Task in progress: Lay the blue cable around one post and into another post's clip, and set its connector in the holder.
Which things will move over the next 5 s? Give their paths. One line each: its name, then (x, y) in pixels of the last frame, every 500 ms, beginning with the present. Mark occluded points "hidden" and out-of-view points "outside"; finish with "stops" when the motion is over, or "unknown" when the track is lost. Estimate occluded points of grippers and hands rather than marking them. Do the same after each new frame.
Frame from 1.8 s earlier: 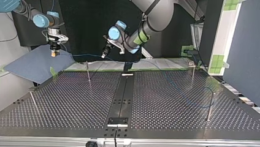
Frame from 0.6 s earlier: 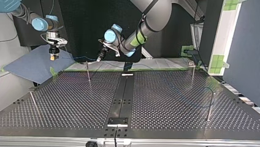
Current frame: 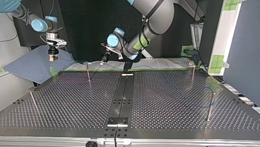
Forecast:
robot's left gripper: (101, 64) (101, 64) (103, 64) (103, 66) (102, 67) (102, 66) (101, 61) (101, 57) (96, 56) stops
robot's right gripper: (54, 59) (54, 59) (54, 60) (54, 60) (55, 61) (55, 62) (57, 62) stops

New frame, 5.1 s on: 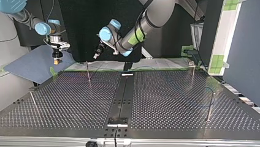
robot's left gripper: (96, 56) (97, 57) (101, 61) (105, 63) (114, 61) (118, 60) (119, 56) (125, 53) (133, 46) (140, 37) (141, 37)

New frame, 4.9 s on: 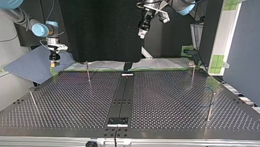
blue cable: (157, 71) (156, 72) (153, 71) (147, 73) (141, 75) (139, 74) (140, 73) stops
robot's left gripper: (141, 36) (141, 38) (141, 38) (141, 38) (142, 39) (143, 39) (143, 40) (144, 40) (145, 40) stops
robot's right gripper: (55, 65) (52, 66) (47, 69) (41, 73) (30, 78) (27, 79) (30, 80) (32, 83) (34, 81) (35, 81) (35, 83)

